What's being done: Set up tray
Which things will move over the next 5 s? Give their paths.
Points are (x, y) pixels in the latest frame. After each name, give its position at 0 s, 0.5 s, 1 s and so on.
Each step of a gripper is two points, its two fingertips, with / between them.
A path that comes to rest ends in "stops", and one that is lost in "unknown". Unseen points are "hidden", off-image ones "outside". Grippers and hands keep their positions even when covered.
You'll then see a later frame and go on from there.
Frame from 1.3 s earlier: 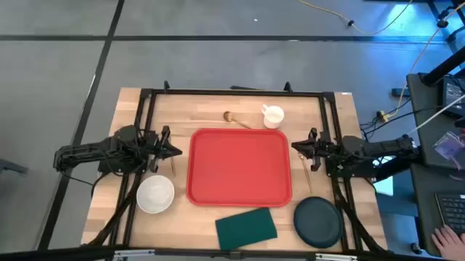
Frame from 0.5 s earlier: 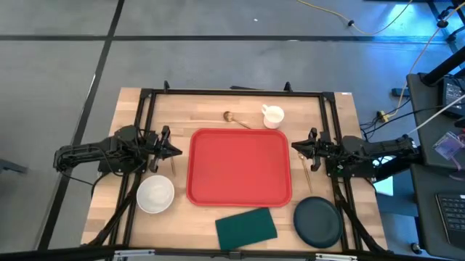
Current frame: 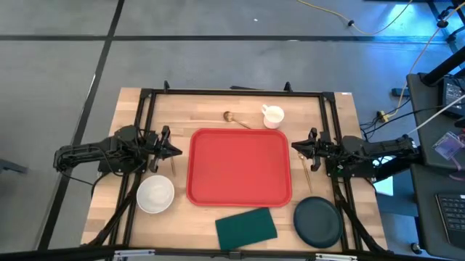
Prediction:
robot's left gripper: (182, 153)/(182, 153) (182, 153)/(182, 153) (182, 153)/(182, 153) (183, 152)/(183, 152) (184, 148)/(184, 148) (182, 144)/(182, 145) (178, 129)/(178, 129) (178, 126)/(178, 126) (179, 130)/(179, 131) stops
robot's right gripper: (292, 145)/(292, 144) (292, 145)/(292, 144) (293, 144)/(292, 143) (300, 128)/(300, 127) (299, 130)/(299, 128) (307, 121)/(306, 117) (302, 108)/(308, 105) (286, 105)/(295, 103) (278, 109)/(287, 107) (279, 113)/(283, 112) (277, 104)/(278, 104)

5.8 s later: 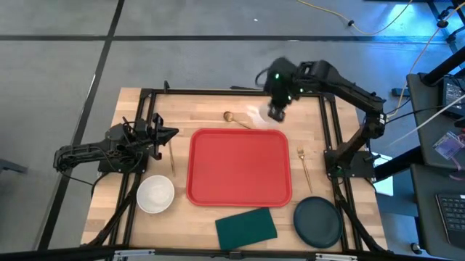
white mug: (264, 116) (269, 134) (272, 144) stops
robot's right gripper: (270, 107)/(270, 107) (277, 130)/(277, 130) (278, 137)/(278, 137) (278, 138)/(279, 137) (277, 136)/(278, 134) (277, 129)/(281, 123) (255, 126)/(260, 118) (257, 156)/(264, 149) (300, 188)/(311, 187) (324, 202)/(335, 201) (321, 203)/(329, 198)

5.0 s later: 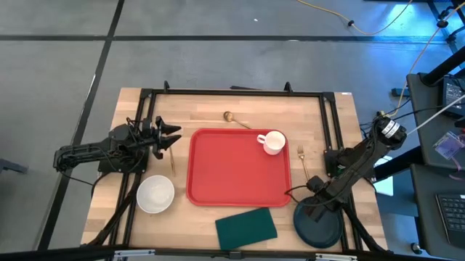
dark teal plate: (318, 222) (316, 221) (307, 223) (300, 228) (279, 216) (253, 180) (241, 152) (244, 160) (247, 168) (250, 175) (253, 178)
robot's right gripper: (321, 203)/(329, 198) (319, 208)/(326, 202) (321, 208)/(321, 208) (318, 213)/(318, 213) (298, 209)/(298, 209) (270, 162)/(270, 162) (255, 133)/(255, 133) (251, 145)/(251, 145) (248, 152)/(248, 152) (247, 155)/(247, 155) (250, 157)/(250, 156)

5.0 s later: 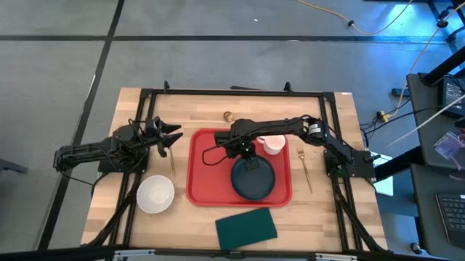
white bowl: (155, 194) (155, 194) (155, 194) (155, 194) (155, 194) (155, 194) (161, 193) (189, 185) (216, 177) (240, 171) (248, 170)
robot's left gripper: (182, 127)/(183, 134) (182, 127)/(183, 134) (181, 128)/(181, 135) (182, 140)/(180, 149) (168, 167)/(166, 175) (167, 173)/(164, 181) (170, 178)/(167, 184) (164, 188)/(164, 188) (210, 164)/(210, 164) (240, 152)/(241, 152) (245, 157)/(245, 157)
robot's right gripper: (250, 157)/(250, 156) (250, 155)/(250, 153) (234, 143)/(234, 137) (237, 148)/(240, 143) (251, 156)/(254, 151) (253, 161)/(255, 156) (253, 161)/(255, 156) (255, 165)/(257, 160) (270, 173)/(274, 169) (289, 177)/(292, 173) (295, 175)/(298, 170)

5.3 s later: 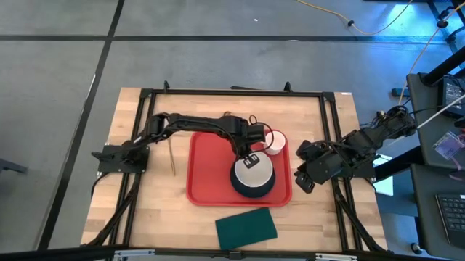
robot's left gripper: (245, 157)/(245, 157) (245, 160)/(245, 160) (244, 160)/(245, 160) (244, 159)/(245, 160) (242, 156)/(245, 160) (241, 150)/(245, 155) (228, 148)/(228, 154) (224, 190)/(218, 198) (221, 218)/(213, 222) (236, 232)/(230, 236) (224, 231)/(224, 231)
robot's right gripper: (295, 175)/(298, 170) (295, 174)/(298, 170) (294, 173)/(297, 168) (294, 172)/(297, 168) (294, 172)/(297, 168) (294, 172)/(297, 168) (293, 170)/(296, 165) (284, 174)/(288, 170) (280, 188)/(283, 184) (284, 204)/(288, 202) (277, 218)/(282, 216)

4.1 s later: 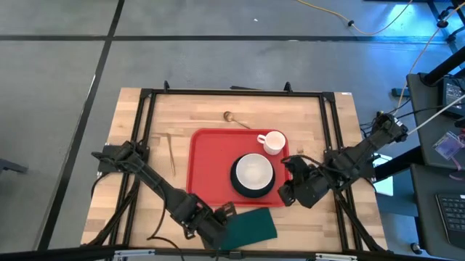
green napkin: (246, 228) (246, 228) (246, 228) (245, 229) (237, 230) stops
robot's left gripper: (224, 223)/(216, 226) (236, 232)/(231, 235) (223, 231)/(223, 231) (221, 227)/(221, 228) (208, 229)/(208, 229) stops
robot's right gripper: (280, 189)/(284, 187) (284, 207)/(288, 205) (275, 220)/(280, 218) (271, 224)/(276, 223) (267, 226)/(272, 225) (258, 223)/(263, 222) (257, 223)/(265, 220) (257, 221)/(268, 218) (253, 225)/(262, 222) (251, 227)/(260, 225) (250, 224)/(256, 223)

